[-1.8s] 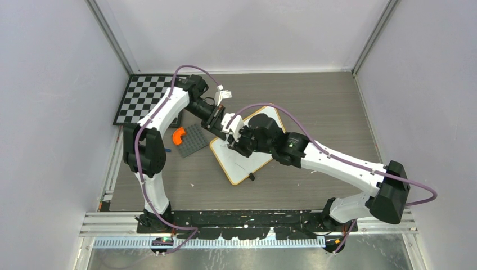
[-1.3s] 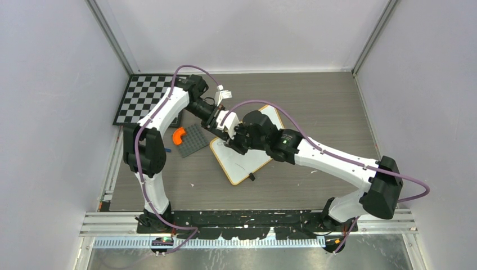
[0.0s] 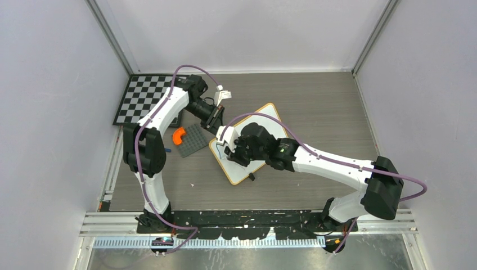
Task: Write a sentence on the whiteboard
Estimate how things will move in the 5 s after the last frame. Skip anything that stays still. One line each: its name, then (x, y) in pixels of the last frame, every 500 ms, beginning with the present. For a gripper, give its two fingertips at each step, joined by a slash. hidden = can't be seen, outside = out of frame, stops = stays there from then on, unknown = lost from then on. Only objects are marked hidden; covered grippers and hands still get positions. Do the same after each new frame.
blue-ink marker: (231, 157) (233, 151) (232, 150) (232, 152) (235, 153) stops
robot's right gripper: (229, 157)/(230, 155) (228, 148)/(229, 146) (229, 147)/(230, 145) (227, 150)/(228, 148) (232, 152)/(232, 150) (234, 150)/(235, 148) (235, 146)/(236, 144) (234, 146)/(235, 144) (235, 151)/(236, 149) (234, 149)/(234, 147) (235, 146)/(236, 144)

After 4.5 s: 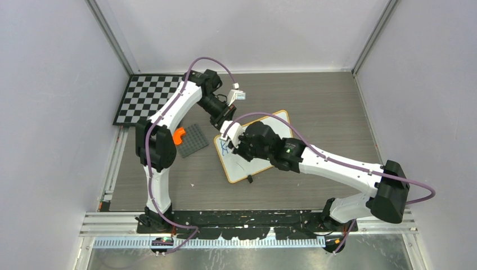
blue-ink marker: (238, 151) (238, 151) (238, 151) (240, 150) (239, 151) (239, 153) (239, 152) (240, 150) (243, 150) (244, 151) (247, 149)
robot's right gripper: (233, 149)/(234, 147) (235, 146)/(236, 144) (234, 145)/(235, 143) (236, 145)/(237, 143) (236, 146)/(237, 145) (237, 150)/(237, 148) (237, 150)/(238, 148) (237, 146)/(238, 144) (240, 143)/(241, 141) (242, 149)/(243, 147) (244, 144)/(245, 142)

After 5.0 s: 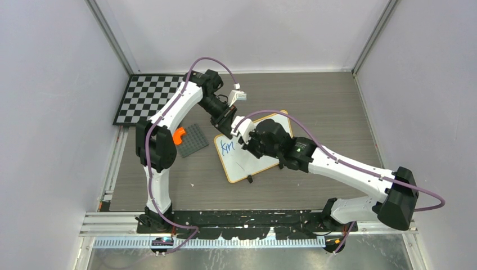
robot's right gripper: (244, 144)/(245, 142) (242, 143)/(243, 141) (242, 147)/(243, 145) (244, 145)/(245, 143) (244, 133)/(245, 131) (244, 141)/(245, 139) (246, 148)/(247, 147) (248, 145)/(249, 143) stops

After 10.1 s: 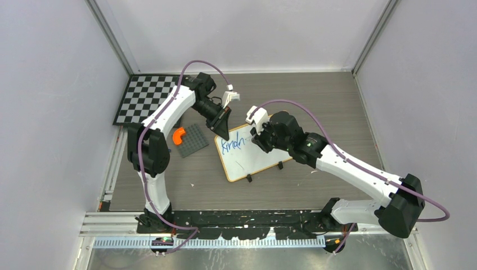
robot's right gripper: (254, 139)/(255, 138) (255, 137)/(256, 135) (253, 135)/(255, 134) (251, 139)/(253, 138) (256, 142)/(258, 141) (260, 135)/(261, 134) (257, 134)/(259, 132) (256, 135)/(257, 133) (260, 139)/(261, 137) (257, 143)/(258, 141) (265, 134)/(266, 133)

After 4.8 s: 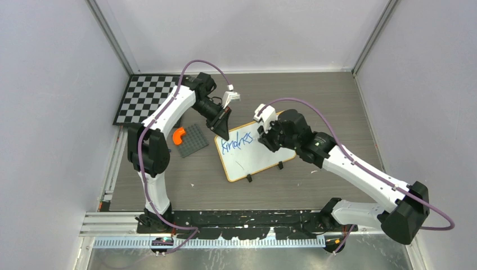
blue-ink marker: (264, 139) (264, 138) (264, 136) (265, 136) (267, 140) (263, 145) (276, 137) (278, 136) (275, 136) stops
robot's right gripper: (260, 139)/(261, 138) (264, 133)/(265, 131) (261, 132)/(262, 131) (262, 135)/(263, 133) (265, 139)/(266, 137) (258, 146)/(259, 145) (275, 134)/(277, 133) (275, 137)/(276, 136) (271, 136)/(273, 135) stops

